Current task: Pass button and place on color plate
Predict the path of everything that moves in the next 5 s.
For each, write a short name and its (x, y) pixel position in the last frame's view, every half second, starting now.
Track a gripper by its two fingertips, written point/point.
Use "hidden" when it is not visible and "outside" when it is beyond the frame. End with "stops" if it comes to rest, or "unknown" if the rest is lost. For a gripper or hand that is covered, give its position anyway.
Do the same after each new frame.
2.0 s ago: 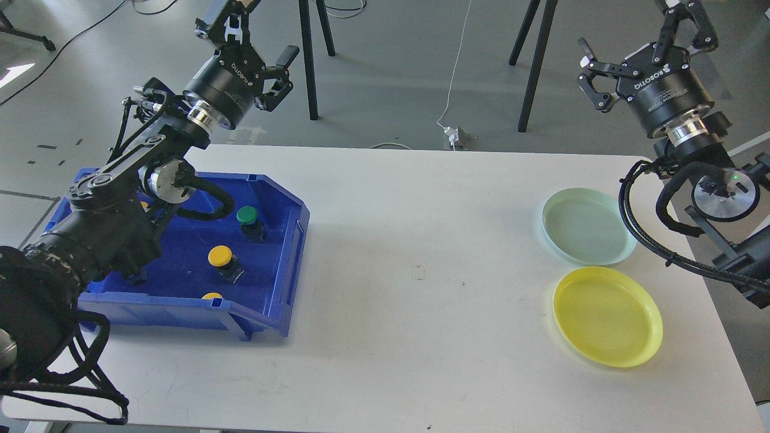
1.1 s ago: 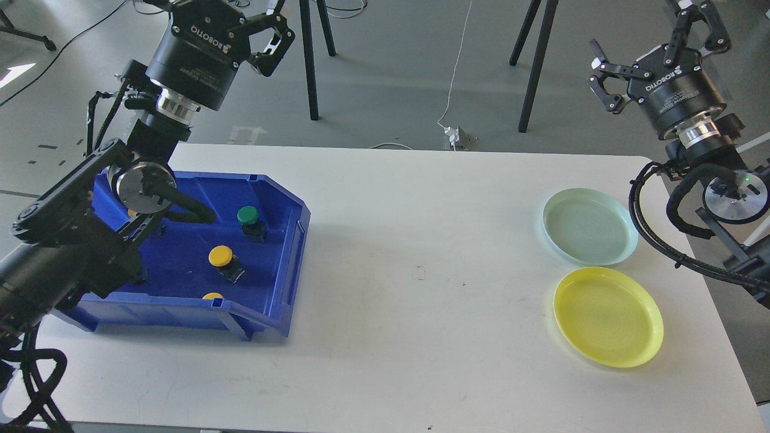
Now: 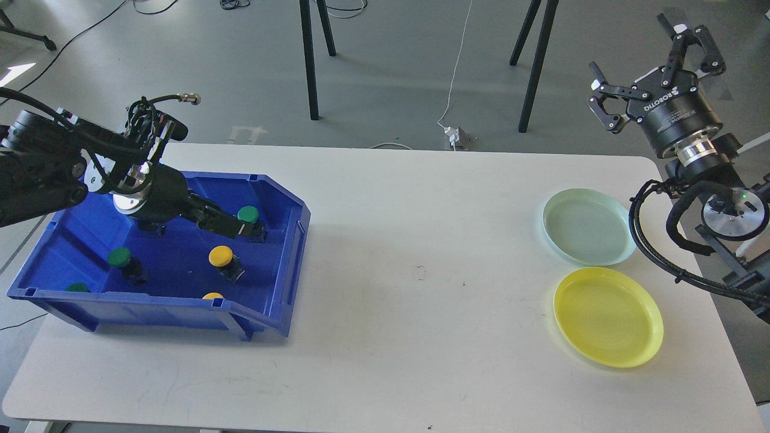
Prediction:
yellow push button: (226, 263) (226, 263) (226, 263) (226, 263) (226, 263) (225, 262) (249, 188) (318, 152) (420, 146) stops
robot's left gripper: (239, 229)/(203, 210) (233, 255)/(197, 237) (227, 265)/(191, 248) (230, 265)/(195, 248) (236, 261)/(216, 253) (223, 256)/(219, 254) (195, 179)/(191, 179) (362, 133)/(360, 138) (409, 138)/(408, 143) stops
robot's right gripper: (658, 18)/(596, 61) (662, 29)/(600, 71) (658, 40)/(598, 82) (661, 46)/(601, 87) (659, 51)/(600, 92) (660, 57)/(601, 97) (689, 69)/(629, 104) (605, 85)/(555, 133) (522, 146)/(488, 196) (483, 131)/(452, 184) (450, 125)/(427, 177)

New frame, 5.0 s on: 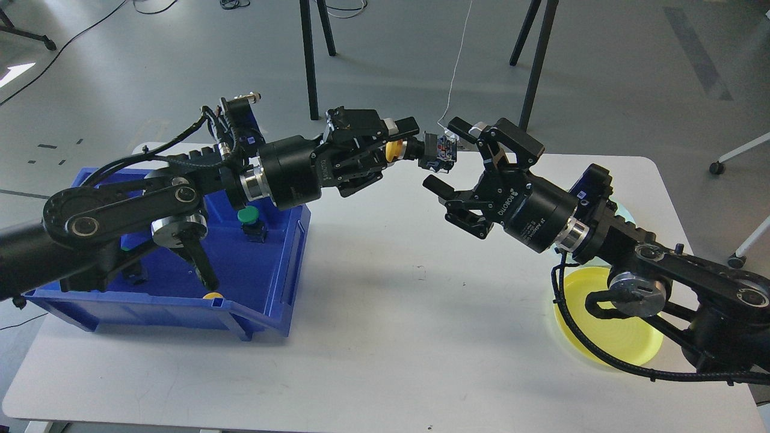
yellow push button: (422, 150) (422, 152) (434, 149) (505, 176) (631, 256) (641, 304) (633, 311) (620, 300) (597, 303) (584, 308) (584, 308)
robot's left gripper: (411, 143)/(410, 148) (411, 143)/(410, 149) (409, 129)/(404, 164) (408, 122)/(403, 165) (407, 122)/(403, 165) (407, 122)/(402, 166) (407, 122)/(402, 166) (407, 121)/(402, 166) (371, 98)/(372, 147) (216, 172)/(189, 179) (177, 221)/(139, 210)
robot's right gripper: (449, 125)/(426, 177) (427, 146)/(424, 155) (428, 149)/(428, 149) (523, 164)/(523, 164) (646, 254)/(646, 254) (649, 297)/(658, 309) (643, 291)/(659, 313) (640, 253)/(653, 276) (642, 140)/(634, 173) (645, 60)/(610, 104) (644, 68)/(609, 112)

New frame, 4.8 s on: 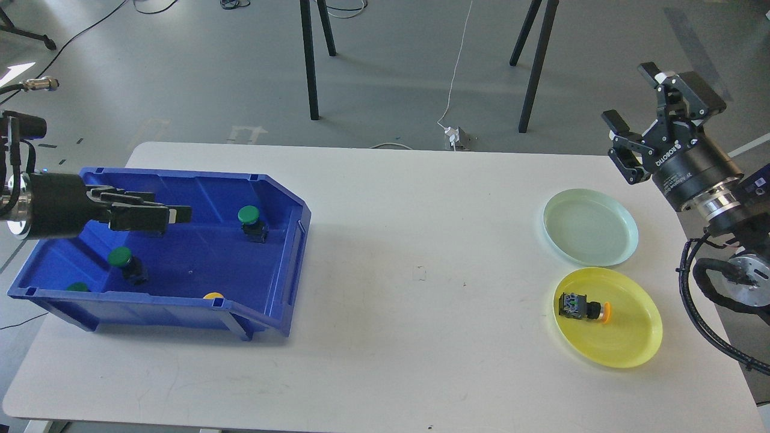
robot's left gripper: (182, 214)/(146, 205) (162, 218)/(121, 207) (154, 236)/(112, 226) (137, 257)/(94, 247) (131, 261)/(86, 251) (137, 264)/(93, 255) (142, 265)/(98, 256) (140, 264)/(105, 257) (140, 264)/(109, 258) (135, 262)/(103, 256) (130, 264)/(109, 261)
robot's right gripper: (643, 66)/(608, 110) (643, 75)/(608, 119) (642, 84)/(608, 128) (641, 90)/(607, 134) (641, 99)/(607, 142) (643, 100)/(608, 143) (643, 107)/(609, 150) (642, 112)/(608, 154) (643, 117)/(608, 160) stops

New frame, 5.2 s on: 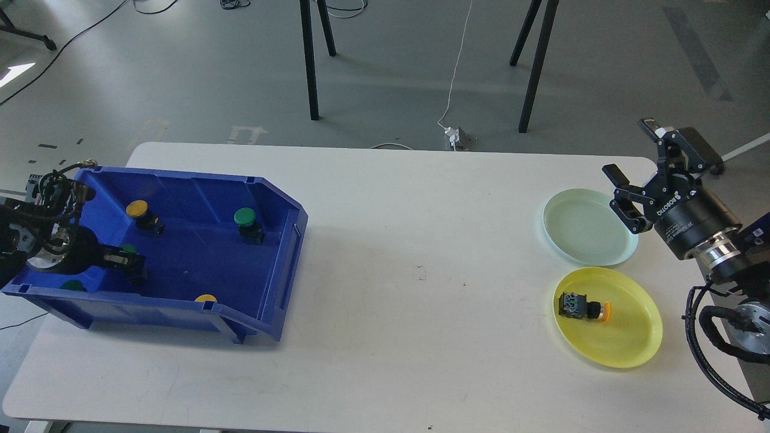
green push button: (132, 263) (132, 262) (139, 223) (200, 132) (353, 142) (368, 150) (368, 153) (368, 153) (368, 153) (368, 154) (375, 158)
robot's left gripper: (130, 264)/(114, 261) (127, 261)/(121, 260) (131, 223)/(126, 222) (178, 130)/(175, 131) (353, 138)/(352, 142) (360, 148)/(360, 152) (361, 151)/(360, 155) (361, 151)/(360, 156) (360, 151)/(360, 155) (360, 150)/(360, 155) (359, 139)/(354, 171)
robot's right gripper: (642, 121)/(608, 163) (647, 122)/(612, 164) (647, 122)/(612, 164) (628, 117)/(590, 161) (565, 121)/(523, 170) (467, 132)/(432, 186) (447, 128)/(416, 180) (411, 124)/(388, 170) (392, 130)/(376, 166) (379, 139)/(374, 151) (378, 149)/(376, 152)

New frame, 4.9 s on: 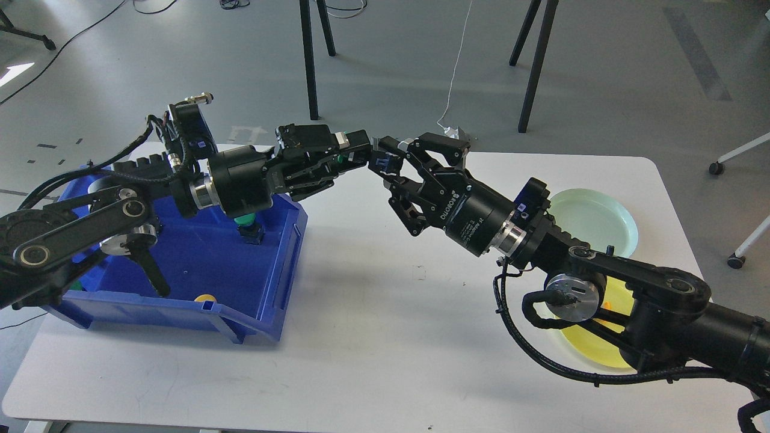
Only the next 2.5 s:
green push button: (368, 159) (437, 154) (588, 182) (609, 209) (591, 232) (585, 241)
robot's left gripper: (359, 141)/(355, 171) (360, 135)/(355, 169) (358, 133)/(354, 168) (357, 130)/(353, 165) (357, 129)/(354, 165) (262, 40)/(278, 89)
robot's right gripper: (377, 149)/(376, 152) (424, 150)/(423, 153) (602, 173)/(602, 174) (627, 217)/(635, 224) (620, 211)/(642, 230) (643, 81)/(618, 124)

